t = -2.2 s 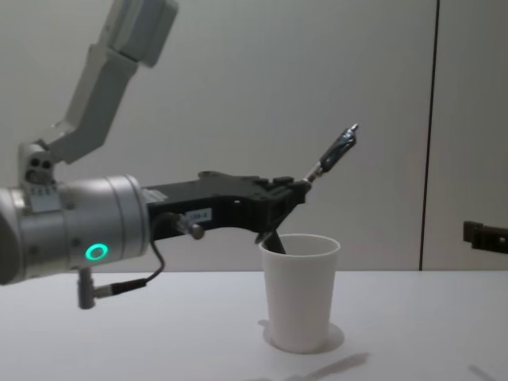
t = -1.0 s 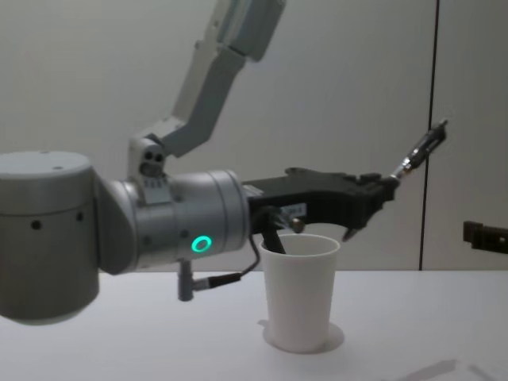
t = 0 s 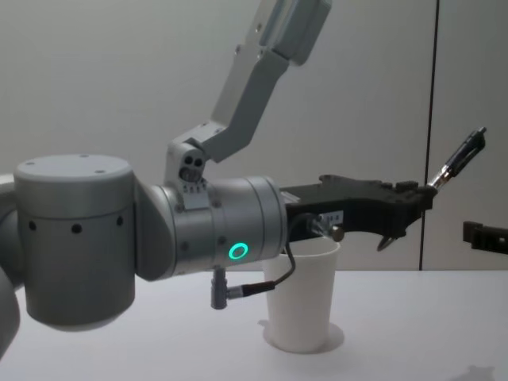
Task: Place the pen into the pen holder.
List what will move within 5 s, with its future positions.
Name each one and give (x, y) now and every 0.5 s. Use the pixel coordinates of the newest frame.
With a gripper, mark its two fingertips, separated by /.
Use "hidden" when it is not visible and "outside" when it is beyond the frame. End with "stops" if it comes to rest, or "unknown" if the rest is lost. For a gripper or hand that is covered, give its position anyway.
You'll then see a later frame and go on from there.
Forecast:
right gripper: (467, 231)/(506, 222) (477, 228)/(506, 222) (487, 225)/(506, 221) outside outside outside outside (506, 144)/(506, 190) (473, 140)/(482, 187) (441, 142)/(454, 187) (432, 141)/(445, 186)

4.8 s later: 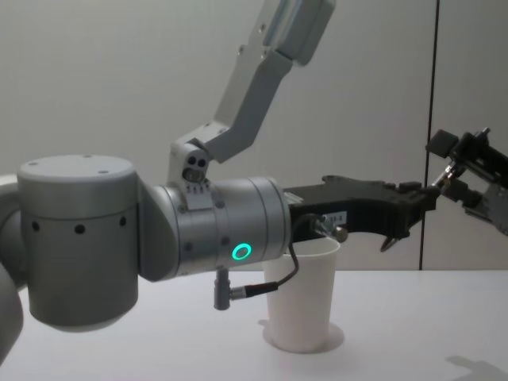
black and clear ballpoint pen: (435, 189) (435, 189) (435, 189) (437, 188) (441, 185) (446, 184) (451, 183) (460, 181) (464, 171) (454, 161) (437, 152)
left gripper: (433, 198)/(418, 192) (433, 198)/(418, 192) (433, 198)/(418, 192) (434, 198)/(419, 192) (439, 199)/(415, 190) (452, 204)/(404, 188) (464, 208)/(393, 185) stops
right gripper: (432, 141)/(445, 187) (431, 141)/(445, 183) (434, 144)/(444, 175) (442, 146)/(447, 162) (448, 143)/(453, 155) (453, 141)/(457, 153) (457, 139)/(462, 150) (464, 137)/(469, 147) (464, 128)/(471, 137) (450, 121)/(458, 127) (428, 116)/(437, 121)

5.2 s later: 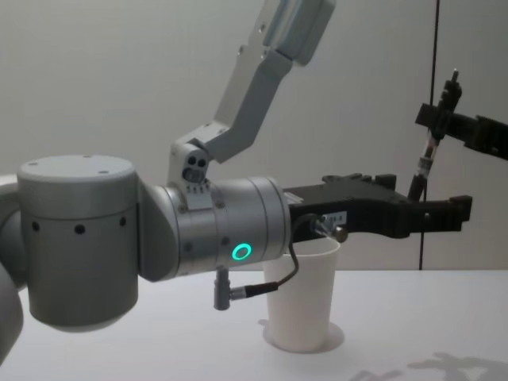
black and clear ballpoint pen: (430, 148) (432, 141) (421, 135) (410, 133) (401, 133) (395, 143) (393, 148) (386, 150) (379, 152) (378, 155) (378, 159)
right gripper: (420, 113)/(429, 118) (421, 106)/(430, 112) (412, 103)/(421, 108) (402, 99)/(410, 105) (394, 100)/(402, 105) (389, 111)/(398, 115) (387, 117)/(396, 120) (381, 119)/(391, 121) (375, 121)/(385, 123) (376, 124)/(385, 127) (375, 128)/(384, 131)

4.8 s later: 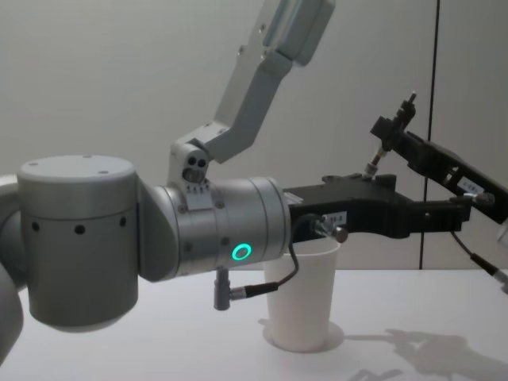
black and clear ballpoint pen: (378, 157) (377, 161) (377, 166) (372, 164) (367, 163) (363, 161) (361, 159) (350, 160) (336, 164) (329, 172) (324, 179)
right gripper: (376, 125)/(385, 129) (375, 130)/(384, 134) (374, 136)/(383, 140) (369, 135)/(378, 138) (364, 133)/(374, 136) (360, 132)/(370, 134) (361, 128)/(371, 132) (348, 129)/(358, 132) (333, 132)/(343, 135) (324, 141)/(333, 144) (316, 148)/(326, 151)

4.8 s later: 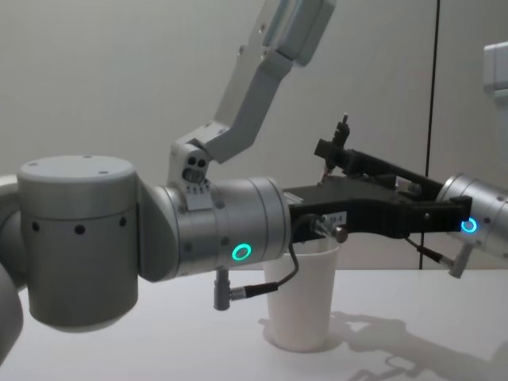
black and clear ballpoint pen: (325, 178) (321, 197) (314, 270) (305, 285) stops
left gripper: (467, 209)/(391, 185) (464, 206)/(388, 183) (463, 205)/(386, 182) (462, 205)/(386, 182) (461, 206)/(385, 182) (461, 206)/(385, 182) (460, 206)/(384, 182) (457, 207)/(382, 183) (444, 214)/(371, 189) (377, 211)/(304, 185) (310, 206)/(241, 181)
right gripper: (319, 148)/(329, 151) (311, 149)/(326, 153) (301, 146)/(336, 157) (293, 144)/(343, 160) (292, 144)/(343, 160) (292, 144)/(343, 160) (291, 144)/(343, 160) (290, 146)/(340, 160) (281, 155)/(327, 165) (304, 176)/(350, 181) (330, 195)/(380, 197)

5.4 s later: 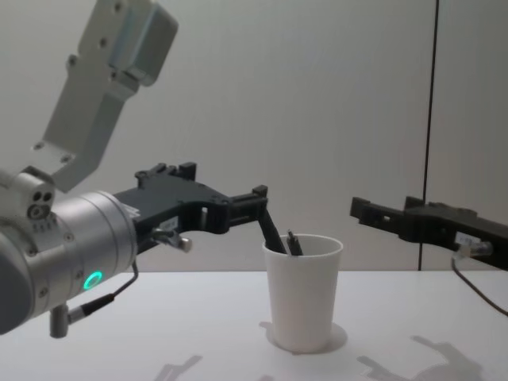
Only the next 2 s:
right gripper: (353, 207)/(408, 206) (387, 214)/(448, 209) (424, 213)/(494, 203) (437, 210)/(506, 202) (437, 210)/(506, 202)

